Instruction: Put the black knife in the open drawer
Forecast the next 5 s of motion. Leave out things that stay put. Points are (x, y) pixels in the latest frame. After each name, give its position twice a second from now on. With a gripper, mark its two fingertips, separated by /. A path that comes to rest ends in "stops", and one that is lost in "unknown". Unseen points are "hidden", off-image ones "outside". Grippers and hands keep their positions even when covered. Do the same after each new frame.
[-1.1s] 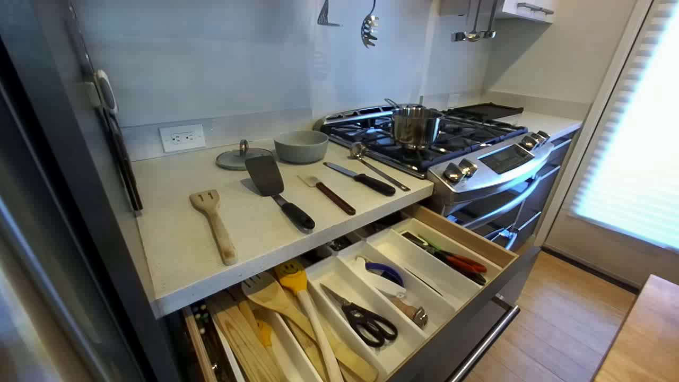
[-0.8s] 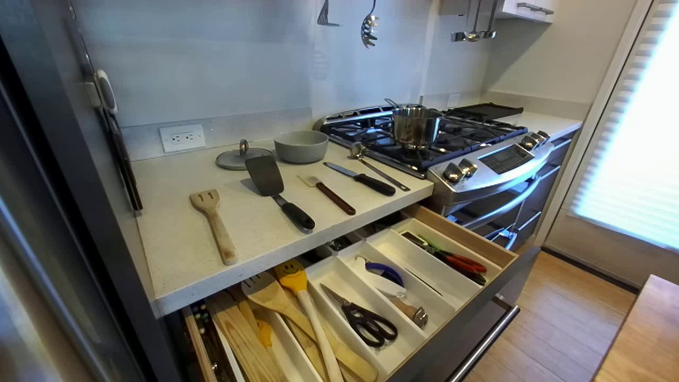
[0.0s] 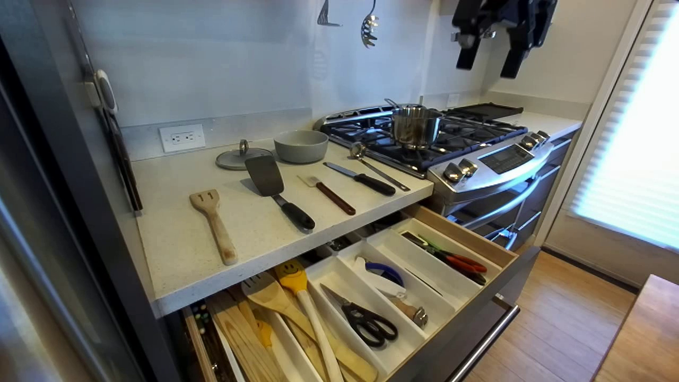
black-handled knife: (362, 178) (362, 178) (362, 178) (362, 178) (362, 178) (362, 178) (362, 178) (362, 174) (365, 162) (400, 163) (486, 185)
gripper: (506, 78)/(466, 71) (501, 150)/(463, 149) (489, 140)/(452, 142) (453, 137)/(424, 145) (417, 160)/(390, 167) (395, 170)/(371, 177) (384, 179)/(367, 185) (378, 184)/(370, 187) (378, 166)/(370, 168) (400, 168)/(397, 170) (514, 188)/(528, 188)

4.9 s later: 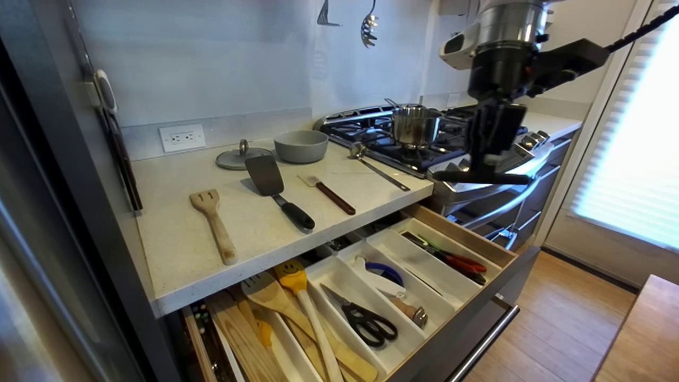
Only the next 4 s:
black-handled knife: (460, 176) (535, 206) (526, 223) (498, 229) (471, 236) (447, 241) (440, 241) (431, 256) (424, 273)
gripper: (476, 182)/(484, 183) (569, 199)/(583, 200) (556, 218)/(559, 223) (515, 231)/(509, 239) (488, 242)/(479, 249) (467, 245)/(459, 253) (460, 244)/(453, 252) (453, 249)/(446, 259) (453, 238)/(434, 260)

